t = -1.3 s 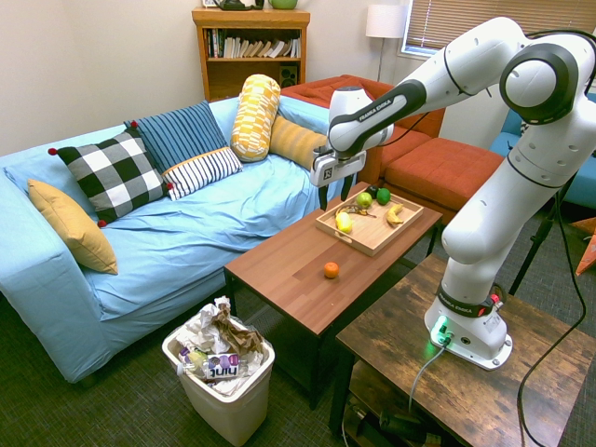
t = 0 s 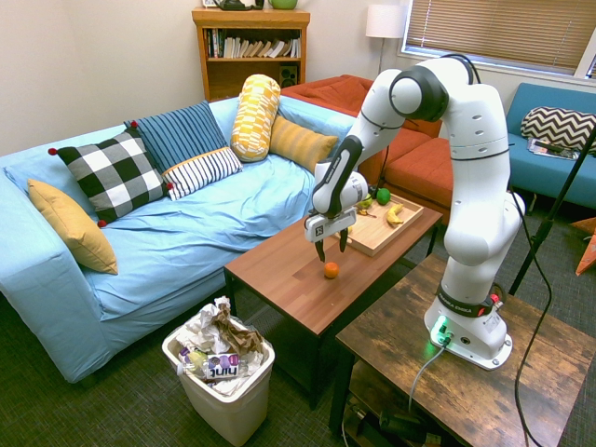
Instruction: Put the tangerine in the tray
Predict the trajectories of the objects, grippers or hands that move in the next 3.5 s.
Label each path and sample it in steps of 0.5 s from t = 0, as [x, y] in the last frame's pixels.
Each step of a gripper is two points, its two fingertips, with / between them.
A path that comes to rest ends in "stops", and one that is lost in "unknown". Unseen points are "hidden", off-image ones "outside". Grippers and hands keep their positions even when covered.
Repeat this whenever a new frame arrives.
orange tangerine: [331, 270] [330, 270] [330, 271] [330, 270] [331, 252] [357, 208] [366, 211] [366, 221]
robot gripper: [322, 261]/[342, 251] [322, 266]/[339, 257] [322, 271]/[336, 264] [322, 275]/[333, 268] [324, 256]/[335, 250] [349, 210]/[361, 207] [359, 213]/[372, 210] [360, 223]/[373, 219]

